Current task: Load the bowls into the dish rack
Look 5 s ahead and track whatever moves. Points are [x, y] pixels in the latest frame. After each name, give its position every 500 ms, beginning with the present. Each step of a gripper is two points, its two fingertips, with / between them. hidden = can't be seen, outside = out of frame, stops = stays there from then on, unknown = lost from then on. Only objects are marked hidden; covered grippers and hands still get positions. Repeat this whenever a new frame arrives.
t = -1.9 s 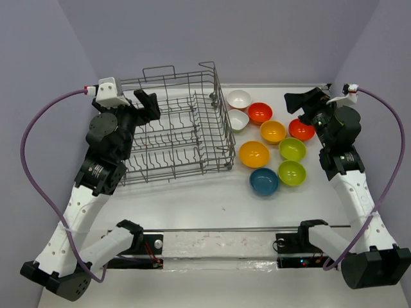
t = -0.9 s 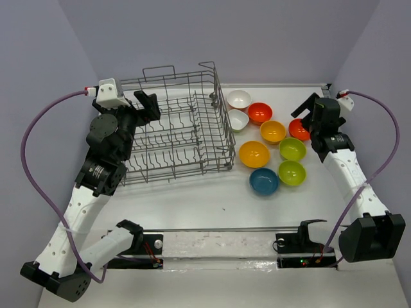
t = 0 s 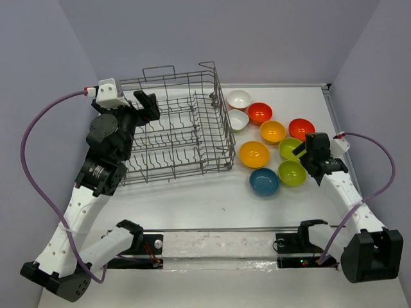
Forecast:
lime green bowl: [292, 150] [292, 150] [292, 150] [292, 150] [292, 150] [292, 149] [292, 148] [295, 142] [295, 114] [239, 84] [205, 90]
robot's left gripper: [128, 98]/[154, 94] [130, 99]/[155, 95] [130, 99]/[155, 95] [130, 99]/[156, 95] [131, 99]/[157, 95] [132, 99]/[157, 95] [132, 99]/[157, 95] [133, 99]/[159, 95] [137, 100]/[162, 97] [138, 88]/[164, 85] [144, 88]/[169, 84]
robot's right gripper: [301, 153]/[315, 169] [299, 152]/[312, 166] [302, 151]/[311, 162] [300, 149]/[308, 160] [300, 153]/[306, 160] [299, 156]/[304, 162] [302, 158]/[302, 158] [305, 153]/[305, 153] [306, 121]/[306, 121] [251, 84]/[251, 84] [213, 83]/[213, 83]

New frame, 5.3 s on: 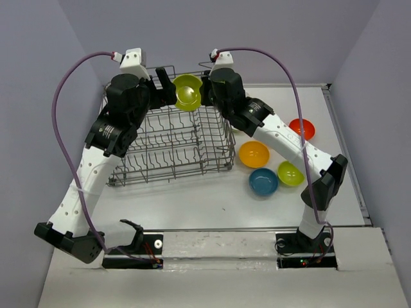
lime green bowl: [187, 92] [184, 89] [180, 92] [179, 93] [178, 94] [175, 93] [153, 86] [123, 82] [114, 90] [115, 98] [115, 103]
robot's left gripper: [150, 89]/[175, 86] [155, 92]/[176, 89] [164, 94]/[171, 93] [166, 95]/[166, 95] [165, 94]/[165, 94] [163, 94]/[163, 94] [134, 91]/[134, 91] [108, 83]/[108, 83] [106, 89]/[106, 89] [109, 98]/[109, 98] [109, 100]/[109, 100]
robot's right gripper: [202, 87]/[202, 87] [198, 84]/[198, 84] [194, 88]/[194, 88] [194, 88]/[194, 88] [193, 88]/[194, 88] [185, 87]/[201, 85] [209, 90]/[228, 89] [244, 100]/[264, 102] [248, 107]/[267, 110] [246, 112]/[265, 115] [245, 112]/[264, 115]

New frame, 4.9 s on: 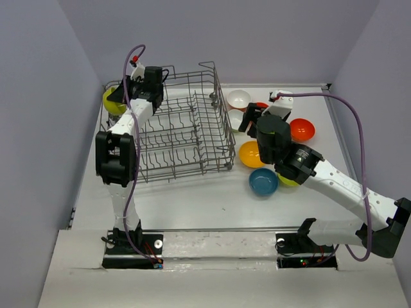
lime green bowl: [115, 101] [116, 105] [116, 107] [116, 108] [117, 108] [118, 108] [119, 109] [121, 111] [122, 113] [123, 115] [124, 117]
robot's left gripper: [109, 99]/[109, 99] [111, 103]/[111, 103] [110, 105]/[110, 105] [112, 105]/[112, 105] [114, 104]/[114, 104] [117, 105]/[117, 105] [119, 106]/[119, 106] [121, 108]/[122, 108] [124, 109]/[125, 109] stops

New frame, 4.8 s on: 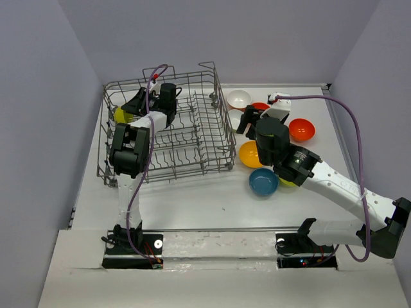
robot's left gripper: [122, 108]/[127, 111] [121, 107]/[127, 111] [132, 99]/[139, 103] [142, 73]/[159, 71] [149, 99]/[166, 97] [144, 98]/[162, 96] [145, 99]/[164, 97] [147, 99]/[166, 97] [150, 101]/[168, 99] [151, 101]/[169, 99] [154, 102]/[172, 100]
robot's right gripper: [243, 114]/[262, 117] [242, 115]/[262, 117] [243, 115]/[262, 117] [263, 113]/[282, 118] [298, 133]/[315, 144] [300, 139]/[314, 151] [289, 134]/[298, 144] [284, 130]/[293, 139] [281, 132]/[288, 139] [282, 139]/[284, 141] [283, 140]/[283, 140]

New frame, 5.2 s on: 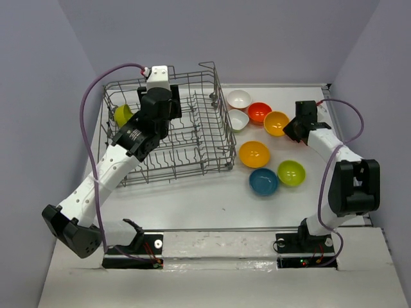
small yellow-orange bowl: [277, 123] [240, 101] [203, 92] [201, 90] [200, 90] [199, 90] [197, 90] [178, 83] [138, 81] [129, 88] [131, 96]
robot's left gripper: [156, 102]/[174, 101] [172, 84]/[191, 84] [184, 86]/[201, 86] [176, 92]/[193, 91] [180, 92]/[189, 92] [183, 92]/[184, 92] [182, 91]/[183, 91] [160, 84]/[160, 84] [127, 83]/[127, 83] [122, 86]/[122, 86] [124, 93]/[124, 93]
robot's right gripper: [287, 132]/[287, 132] [266, 81]/[266, 81] [218, 92]/[218, 92] [215, 89]/[215, 89] [214, 90]/[214, 90] [214, 91]/[214, 91] [207, 90]/[219, 91] [228, 88]/[241, 89] [253, 101]/[266, 103] [260, 109]/[273, 111] [259, 112]/[272, 114]

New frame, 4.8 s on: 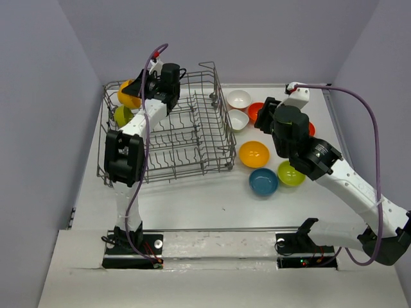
small yellow-orange bowl: [130, 94] [133, 98] [137, 101] [136, 102] [136, 102] [136, 104] [137, 105] [137, 105] [138, 105] [140, 107] [141, 108]
robot's left gripper: [123, 91]/[124, 91] [126, 94]/[127, 94] [132, 97]/[133, 97] [132, 98]/[132, 98] [132, 98]/[132, 98] [132, 100]/[132, 100] [132, 100]/[133, 100] [133, 101]/[133, 101] [134, 101]/[134, 101] [136, 102]/[137, 103] [136, 103]/[139, 105]

